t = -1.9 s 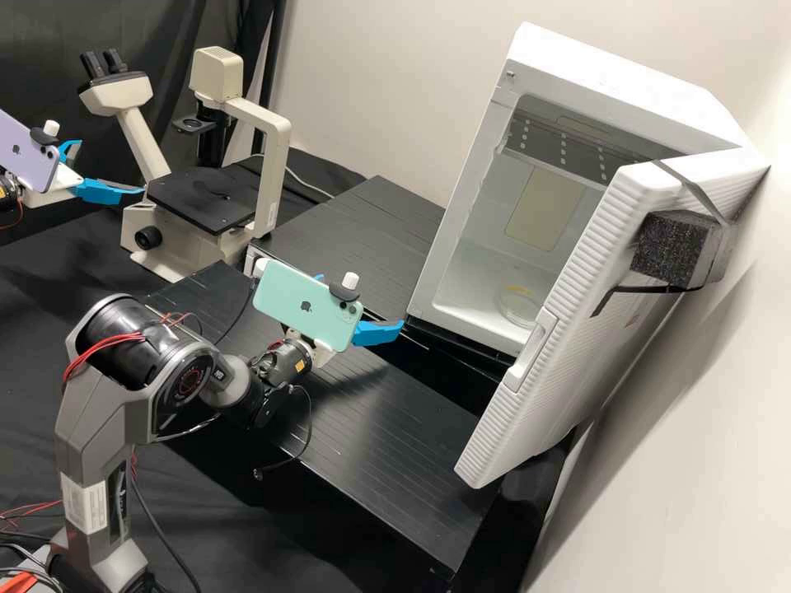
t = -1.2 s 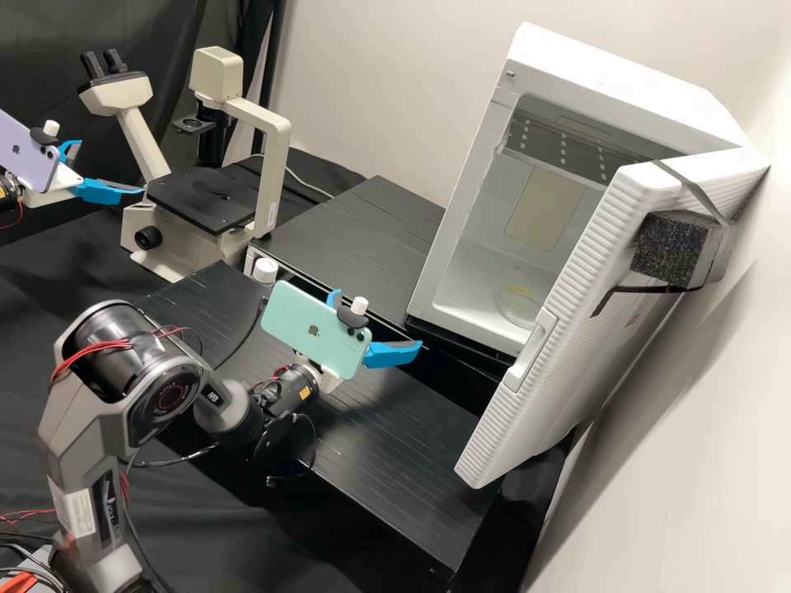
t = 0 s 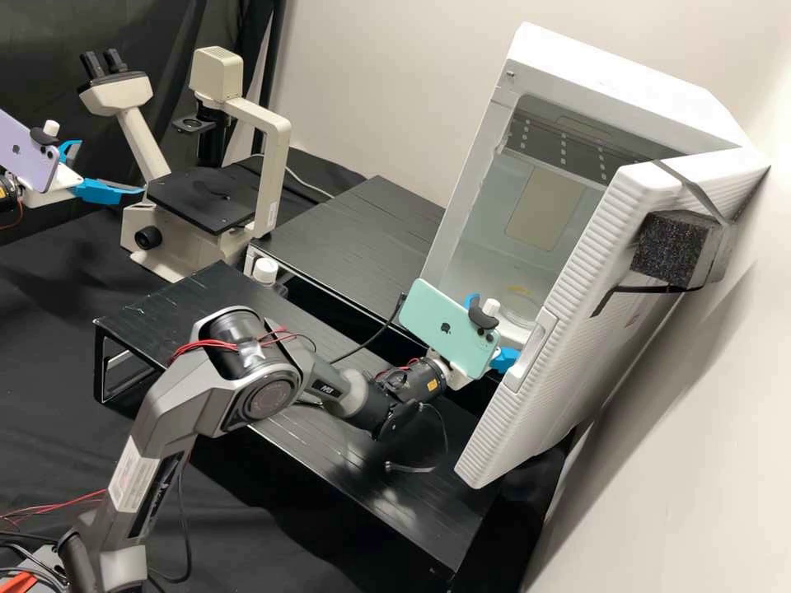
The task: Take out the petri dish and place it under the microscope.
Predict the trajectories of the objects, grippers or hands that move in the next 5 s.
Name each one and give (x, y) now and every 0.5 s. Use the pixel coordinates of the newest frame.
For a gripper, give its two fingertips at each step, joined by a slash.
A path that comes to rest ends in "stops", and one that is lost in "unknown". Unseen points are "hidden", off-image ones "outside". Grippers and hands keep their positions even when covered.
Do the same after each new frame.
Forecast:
clear petri dish: (520, 305) (520, 305) (520, 305) (520, 305) (520, 305) (520, 305) (520, 305) (520, 305) (520, 305) (520, 309) (509, 318)
robot's right gripper: (545, 358)/(468, 300) (556, 338)/(478, 282) (559, 348)/(484, 294) (559, 342)/(485, 288) (562, 338)/(488, 287) (555, 337)/(482, 287) (537, 324)/(487, 290) (535, 322)/(484, 289) (534, 323)/(484, 290) (535, 328)/(484, 292) (537, 340)/(485, 299)

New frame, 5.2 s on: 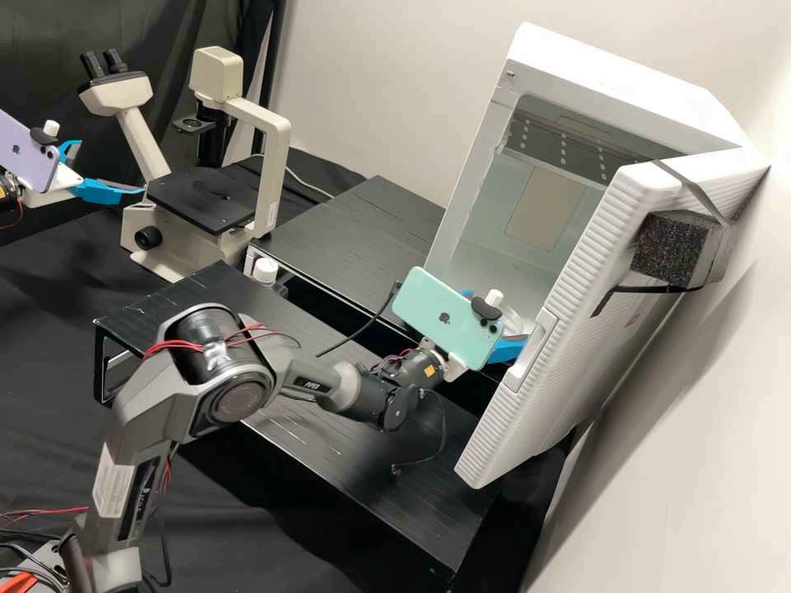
clear petri dish: (499, 324) (383, 285) (256, 220) (232, 211) (208, 201) (200, 190) (202, 190) (212, 189) stops
robot's right gripper: (522, 340)/(468, 299) (419, 304)/(357, 270) (292, 227)/(220, 210) (246, 205)/(176, 190) (242, 202)/(178, 187) (234, 187)/(172, 180) (232, 191)/(173, 184) (243, 190)/(186, 182) (242, 185)/(187, 180) (244, 185)/(189, 179) (235, 192)/(179, 179)

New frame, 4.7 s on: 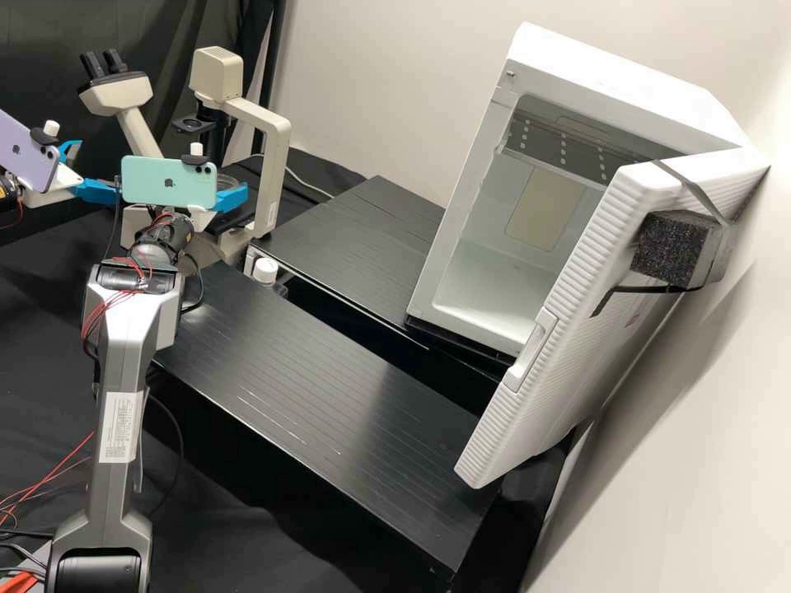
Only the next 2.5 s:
robot's right gripper: (242, 187)/(186, 180) (236, 196)/(180, 183) (247, 203)/(167, 185) (248, 204)/(167, 187) (249, 209)/(165, 193) (242, 218)/(149, 205)

